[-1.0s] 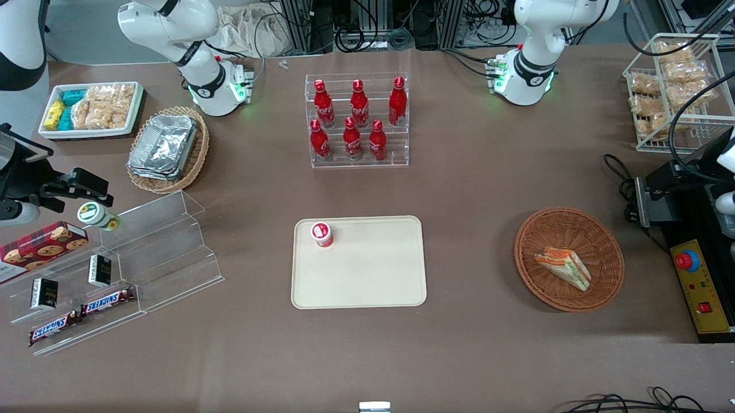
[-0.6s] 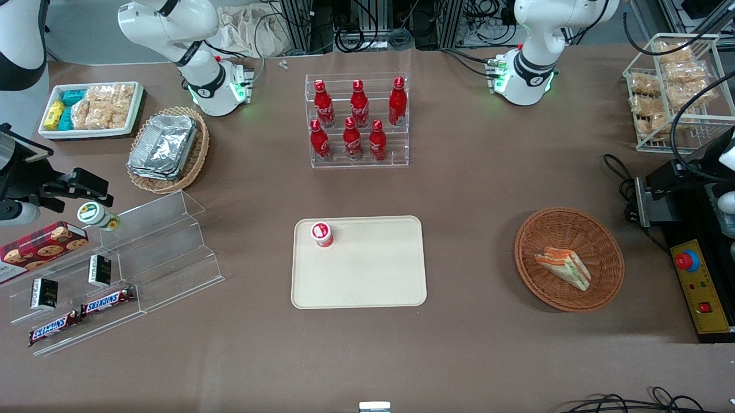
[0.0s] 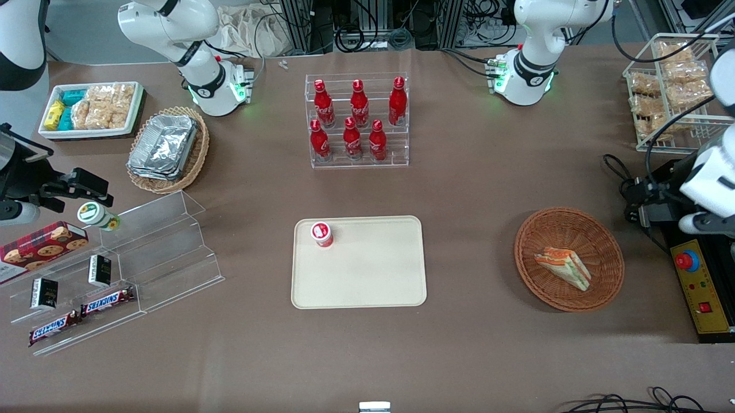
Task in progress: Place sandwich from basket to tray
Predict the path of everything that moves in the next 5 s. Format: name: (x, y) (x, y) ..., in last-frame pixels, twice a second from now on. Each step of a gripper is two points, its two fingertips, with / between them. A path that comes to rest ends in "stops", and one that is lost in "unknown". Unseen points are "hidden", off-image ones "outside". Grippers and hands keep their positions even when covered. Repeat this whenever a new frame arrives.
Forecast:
wrapped triangular sandwich: (564, 267) (564, 267) (564, 267) (564, 267) (564, 267) (569, 261) (578, 239) (578, 205) (522, 187) (453, 220) (409, 255)
gripper: (629, 208)/(677, 206) (598, 229)/(636, 222) (587, 259)/(611, 238) (577, 273)/(594, 249) (568, 277)/(582, 253) (572, 273)/(578, 261) (594, 241)/(598, 234) (596, 203)/(600, 198) (519, 184)/(526, 182) (442, 205)/(448, 204) (404, 245)/(409, 246)

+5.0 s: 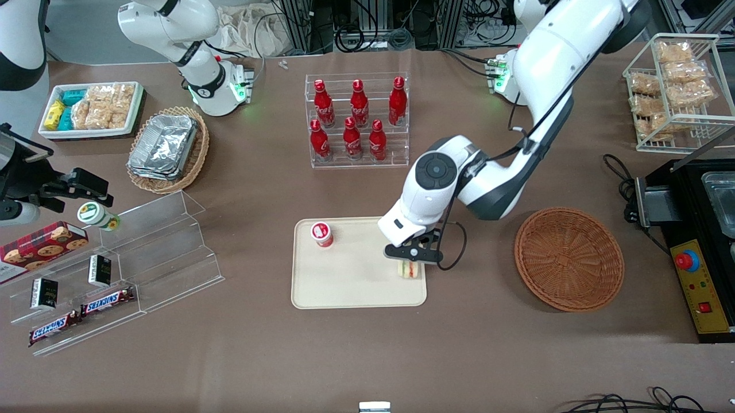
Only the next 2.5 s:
gripper: (404, 245)/(409, 245) (400, 250)/(405, 251) (394, 249)/(412, 251) (410, 229)/(445, 231) (502, 193)/(548, 195) (545, 191)/(593, 187)

